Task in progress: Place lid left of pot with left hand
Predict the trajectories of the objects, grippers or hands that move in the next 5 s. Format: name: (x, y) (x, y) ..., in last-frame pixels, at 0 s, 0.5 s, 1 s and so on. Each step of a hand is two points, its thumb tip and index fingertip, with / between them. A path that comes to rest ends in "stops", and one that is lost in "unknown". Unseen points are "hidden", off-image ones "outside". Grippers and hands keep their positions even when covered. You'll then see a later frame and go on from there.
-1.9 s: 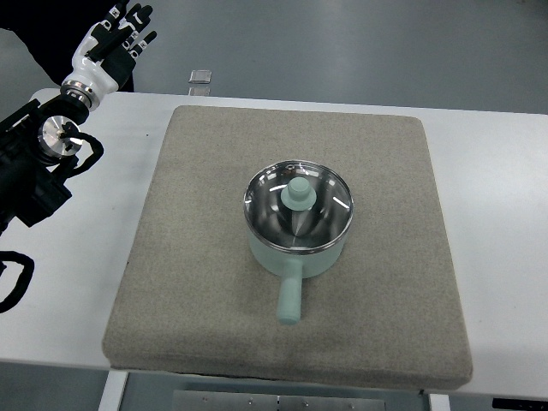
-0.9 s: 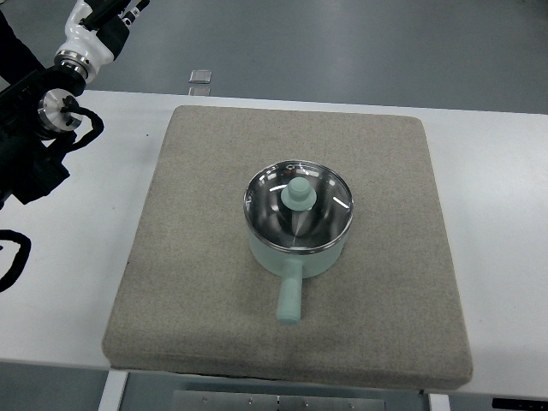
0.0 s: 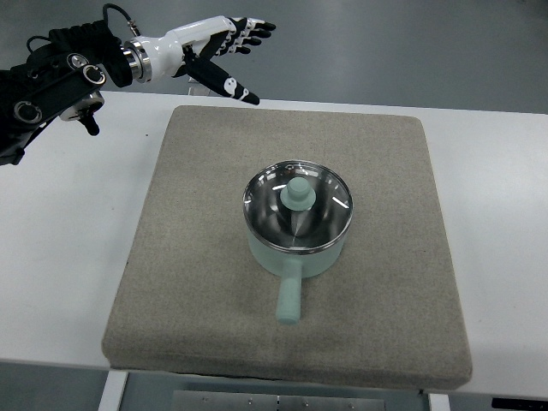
white and black robot hand: (258, 102)/(274, 27) (258, 137)/(311, 74) (259, 166)/(333, 127) (258, 191)/(342, 172) (253, 194)/(337, 183) (265, 201)/(348, 190) (267, 196)/(349, 184) (273, 196)/(345, 187) (280, 200)/(334, 196) (287, 197)/(324, 198) (289, 193)/(321, 193)

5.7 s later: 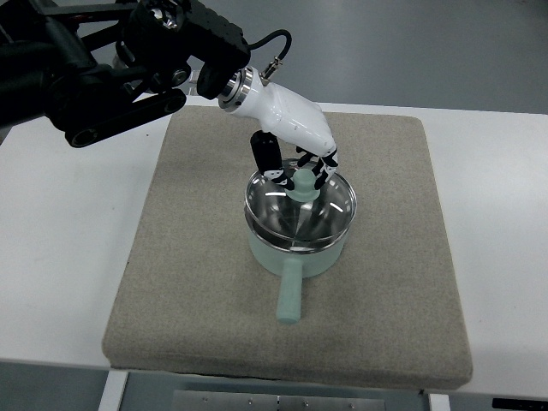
glass lid with mint green knob: (301, 199) (302, 175) (235, 126) (199, 134) (196, 152) (197, 161) (198, 170) (197, 176) stops
white and black robot hand: (292, 187)/(317, 187) (293, 163)/(318, 162) (224, 116)/(247, 109) (189, 126)/(209, 118) (186, 146)/(204, 137) (186, 156)/(204, 147) (188, 165)/(206, 156) (188, 171)/(207, 162) (183, 172)/(237, 130) (202, 134)/(243, 72) (184, 89)/(200, 47)

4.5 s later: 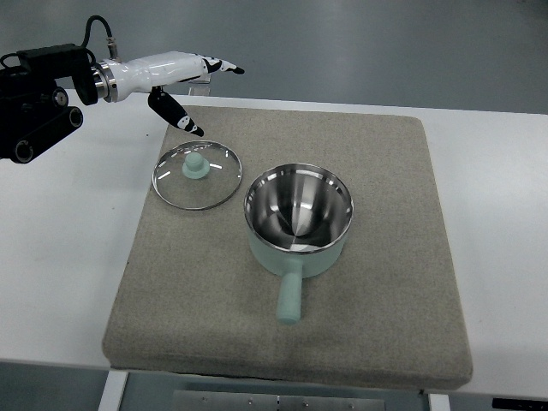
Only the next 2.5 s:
white and black robot hand: (202, 134)/(243, 72) (184, 89)/(200, 47) (166, 43)/(158, 23) (151, 8)/(125, 4) stops

